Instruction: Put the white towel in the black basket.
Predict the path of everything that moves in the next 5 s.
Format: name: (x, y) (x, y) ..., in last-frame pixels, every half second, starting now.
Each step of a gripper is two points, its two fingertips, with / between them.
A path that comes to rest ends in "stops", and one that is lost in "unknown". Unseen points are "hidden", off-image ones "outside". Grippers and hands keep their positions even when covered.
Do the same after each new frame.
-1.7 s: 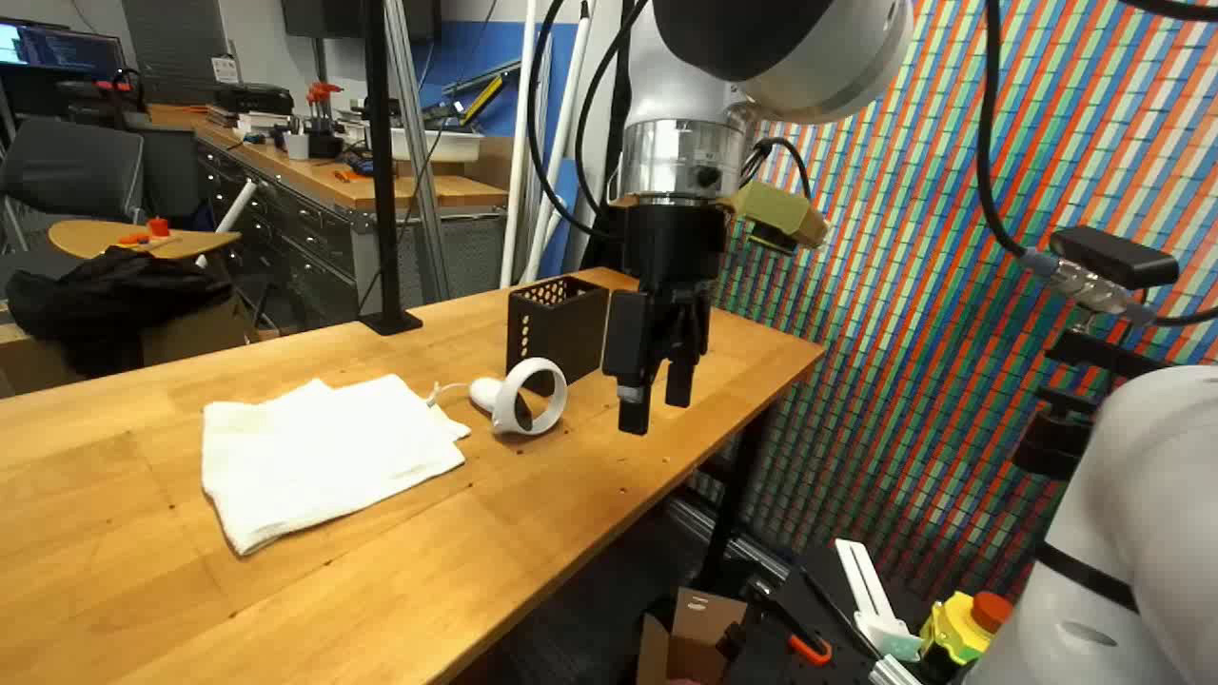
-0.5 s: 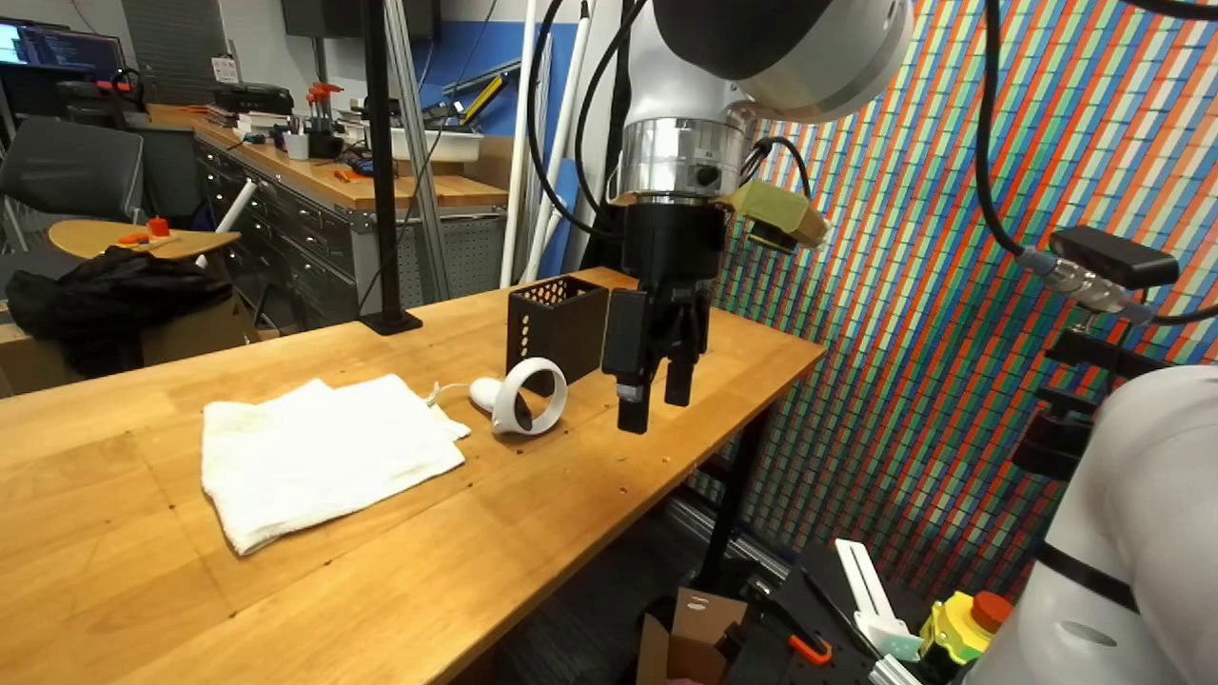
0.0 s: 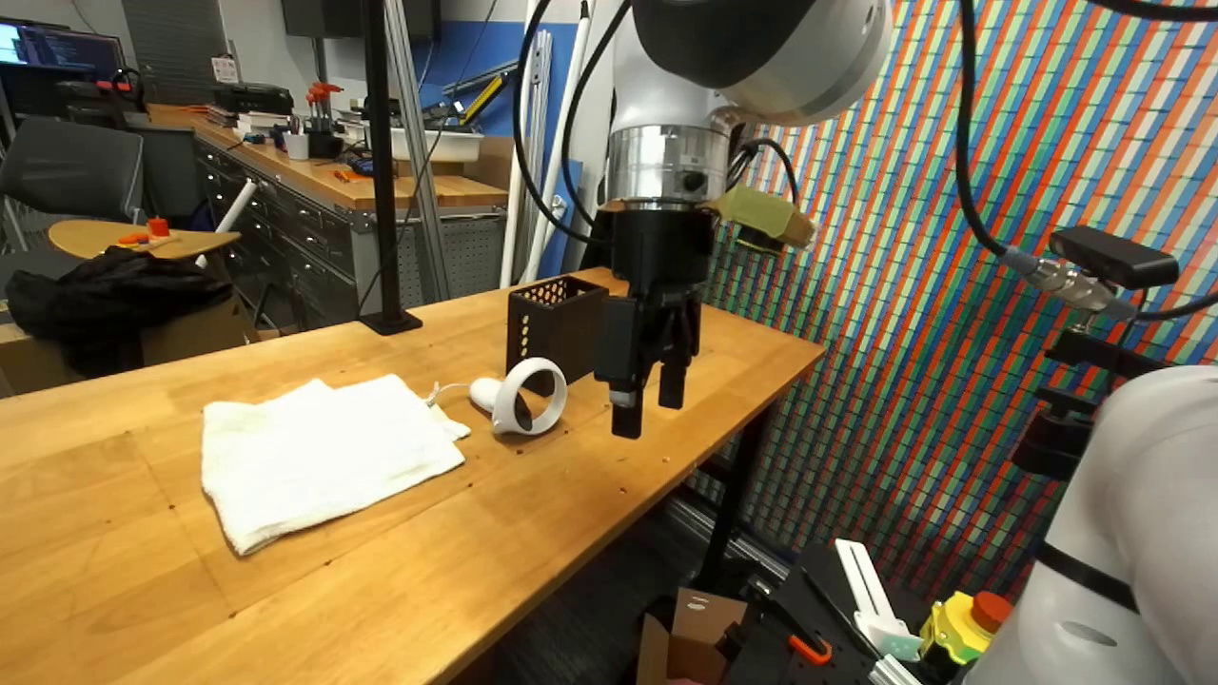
white towel: (324, 453) (324, 453) (324, 453) (324, 453) (324, 453) (325, 451) (333, 443) (342, 435) (341, 406) (364, 311) (452, 248)
gripper: (670, 405)/(630, 434) (605, 358)/(569, 394) (493, 304)/(456, 342) (394, 301)/(357, 342) (312, 362)/(270, 410) (335, 413)/(300, 459) (338, 433)/(315, 465) (340, 441)/(334, 448) (339, 410)/(339, 410) (345, 312)/(345, 312) (459, 223)/(459, 223)

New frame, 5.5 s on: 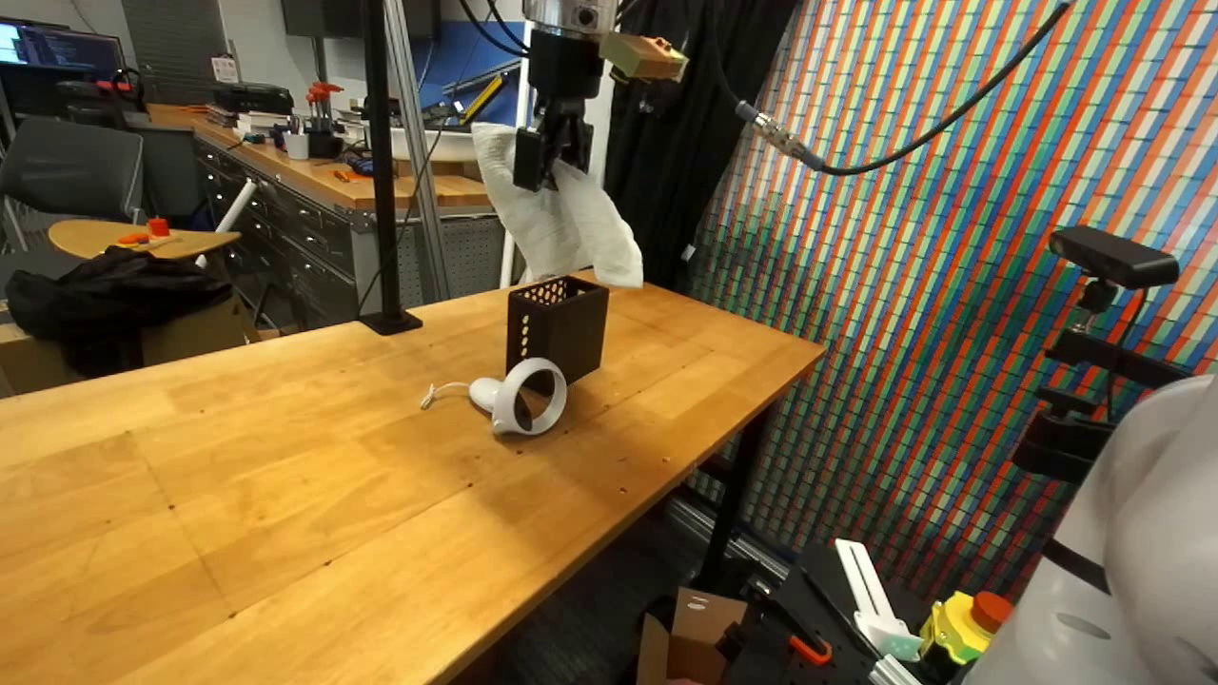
white towel: (560, 215) (582, 233) (572, 254) (567, 290) (570, 292) (572, 290) (576, 288) (583, 285) (579, 288) stops
gripper: (552, 208)/(552, 208) (576, 232)/(576, 232) (565, 251)/(565, 251) (555, 299)/(555, 299) (549, 316)/(549, 316) (548, 319)/(548, 319) (548, 321)/(547, 321) (563, 321)/(550, 326) (574, 298)/(555, 313) (574, 282)/(555, 301) (583, 250)/(565, 273)

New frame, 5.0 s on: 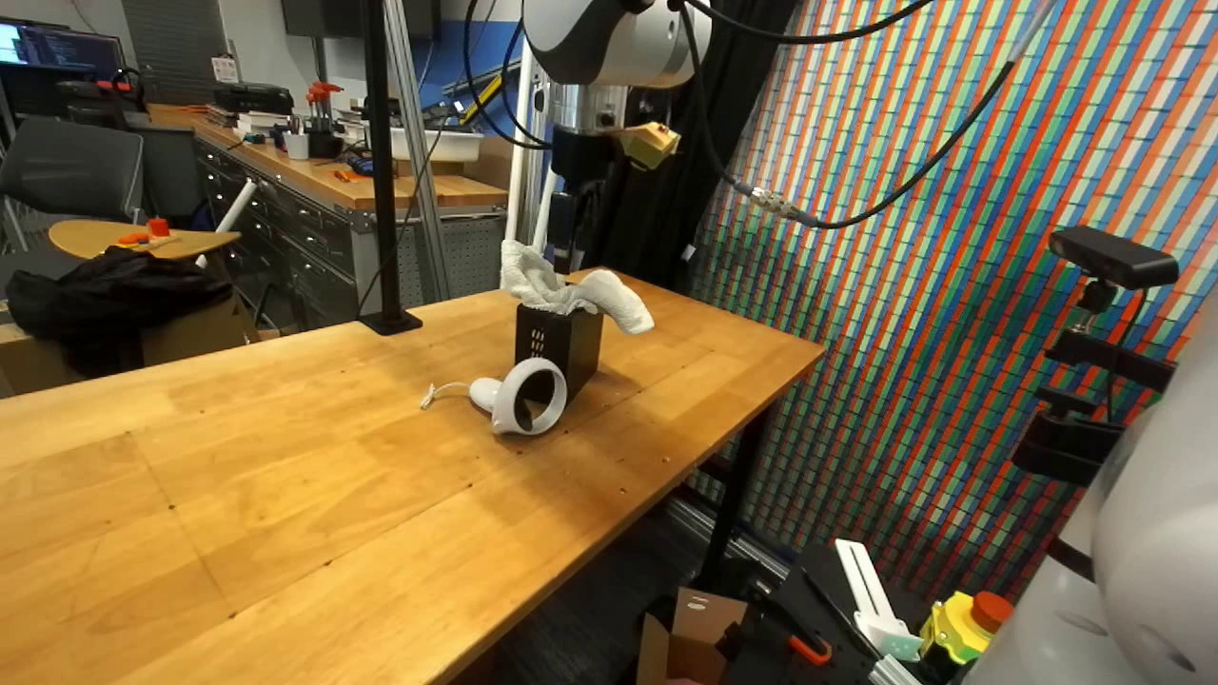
gripper: (583, 250)/(565, 273) (578, 242)/(567, 257) (572, 262)/(572, 263) (578, 283)/(577, 283) (569, 311)/(568, 311) (566, 341)/(566, 342) (564, 342)/(563, 342) (567, 321)/(567, 321) (569, 280)/(569, 280) (557, 237)/(557, 237) (545, 240)/(545, 240)

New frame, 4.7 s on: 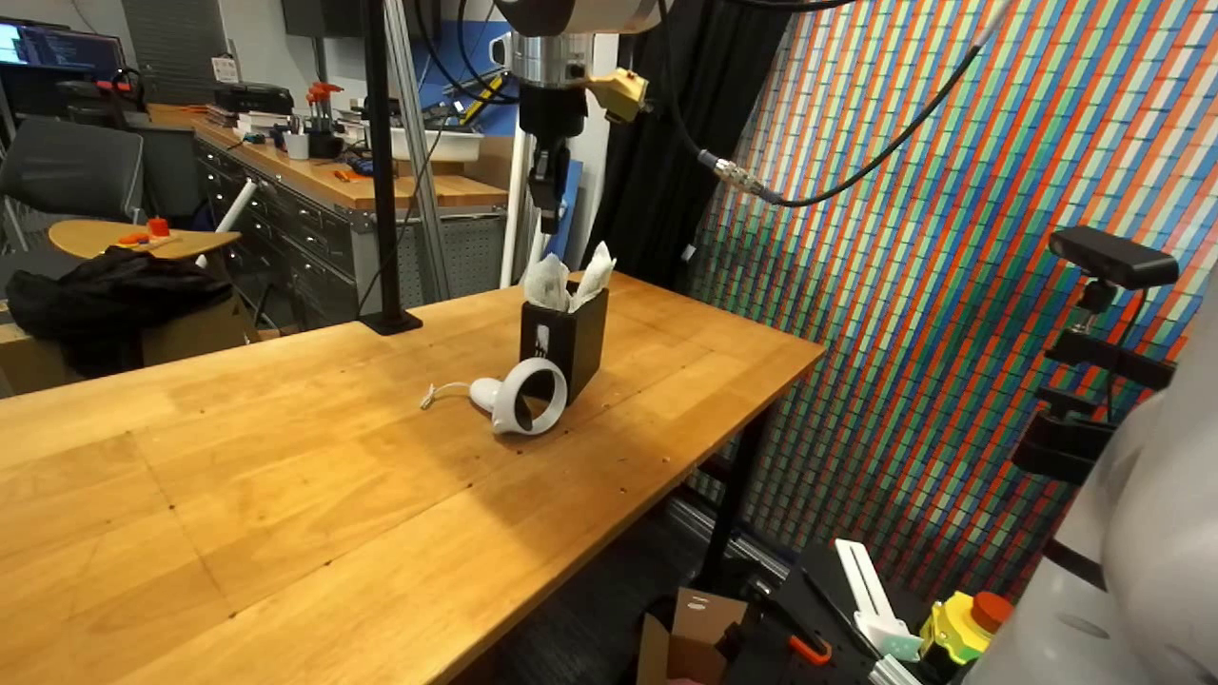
white towel: (565, 299) (565, 299) (565, 299) (567, 310) (568, 325) (567, 336) stops
gripper: (551, 231)/(551, 232) (544, 247)/(544, 248) (547, 266)/(547, 266) (567, 296)/(566, 296) (578, 323)/(578, 323) (572, 355)/(572, 355) (569, 360)/(569, 360) (569, 353)/(569, 353) (572, 311)/(572, 311) (587, 266)/(587, 266) (612, 264)/(608, 269)

